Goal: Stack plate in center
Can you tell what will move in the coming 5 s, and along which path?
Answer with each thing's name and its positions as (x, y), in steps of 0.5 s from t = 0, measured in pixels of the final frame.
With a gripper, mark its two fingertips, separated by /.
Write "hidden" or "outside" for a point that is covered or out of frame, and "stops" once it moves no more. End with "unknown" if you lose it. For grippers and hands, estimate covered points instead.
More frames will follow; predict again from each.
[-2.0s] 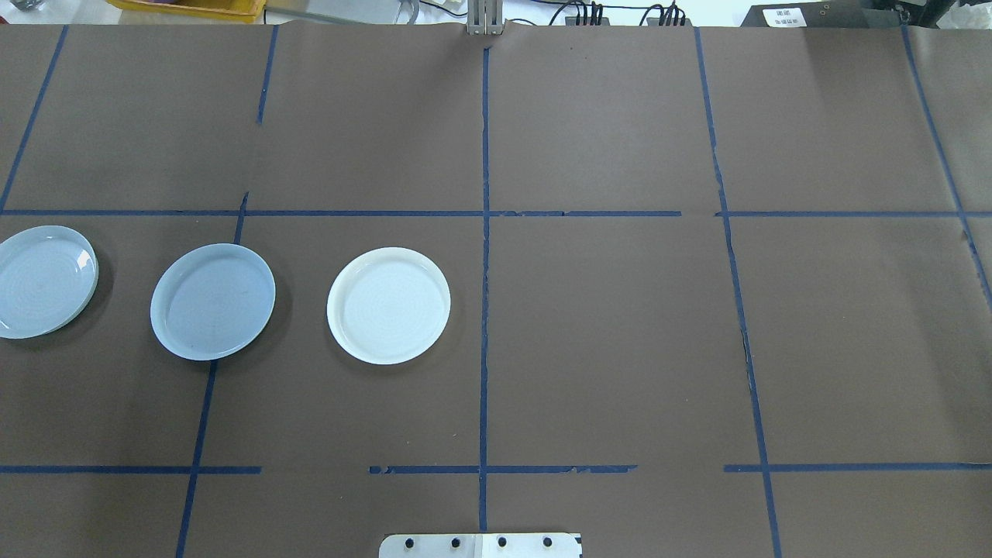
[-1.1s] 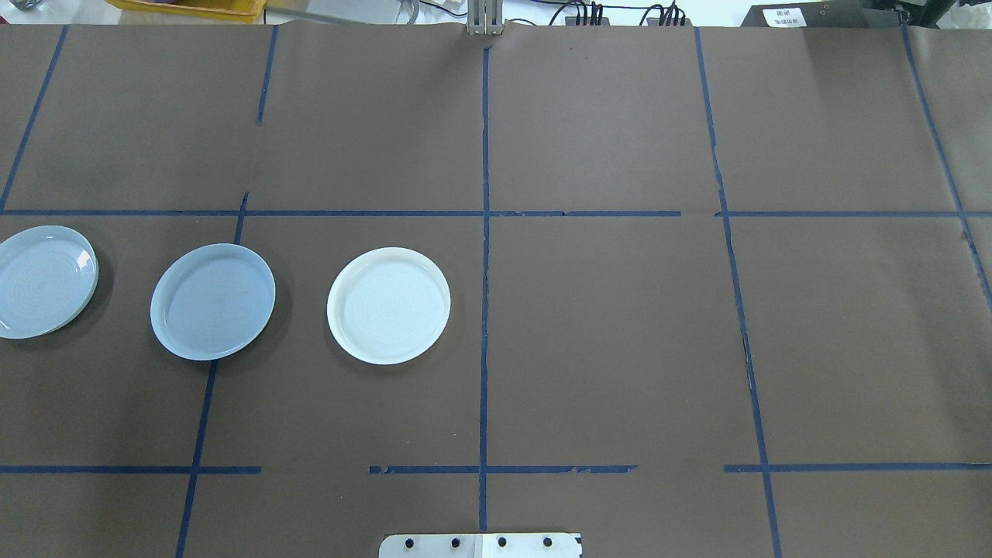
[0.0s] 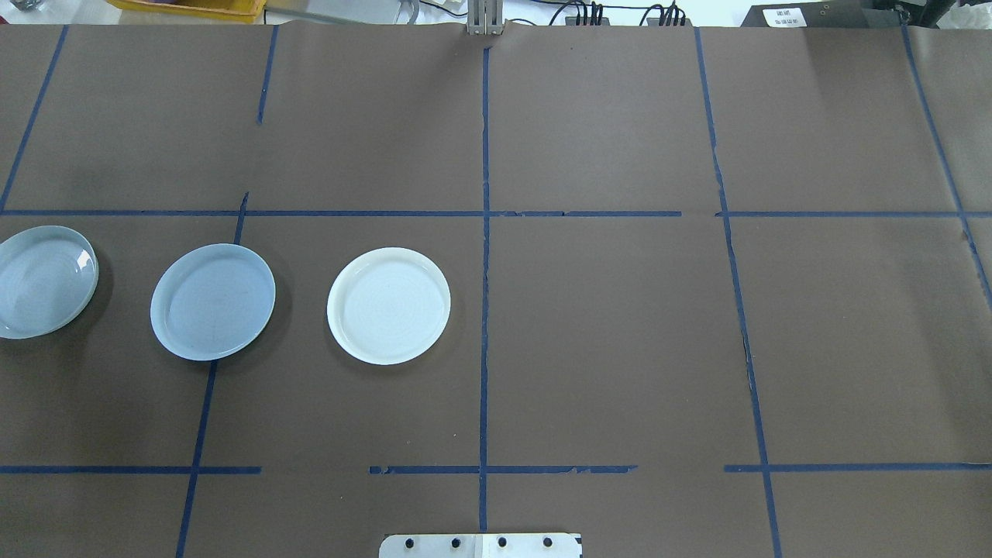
light blue plate: (37, 282) (35, 284) (26, 296) (53, 300) (78, 271) (148, 270) (186, 287) (208, 297) stops
gripper: outside outside outside outside (24, 271)/(20, 279) (94, 278)/(89, 285) (133, 295)/(127, 303) (177, 277)/(151, 293) (247, 249)/(201, 277) (323, 273)/(273, 300) (353, 296)/(306, 320)

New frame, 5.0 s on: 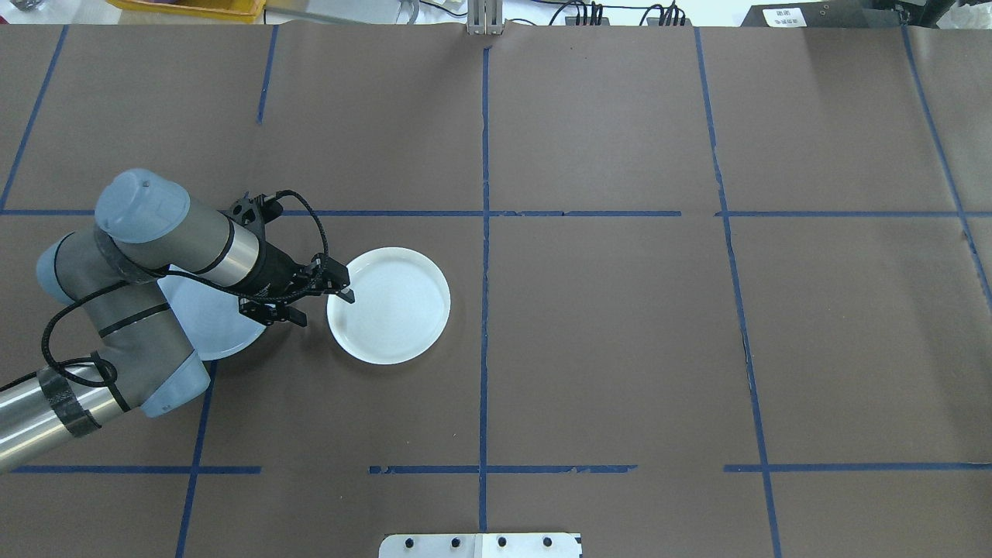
white plate: (389, 305) (390, 305) (387, 299) (329, 268) (249, 270) (184, 291) (191, 287) (211, 301) stops
gripper: (353, 298)/(307, 321) (347, 310)/(326, 321) (333, 314)/(327, 321) (272, 280)/(266, 288) (194, 278)/(188, 286) (129, 294)/(125, 302) (137, 290)/(130, 298) (145, 286)/(122, 297) (138, 274)/(93, 291) (98, 255)/(52, 274) (12, 237)/(0, 256)

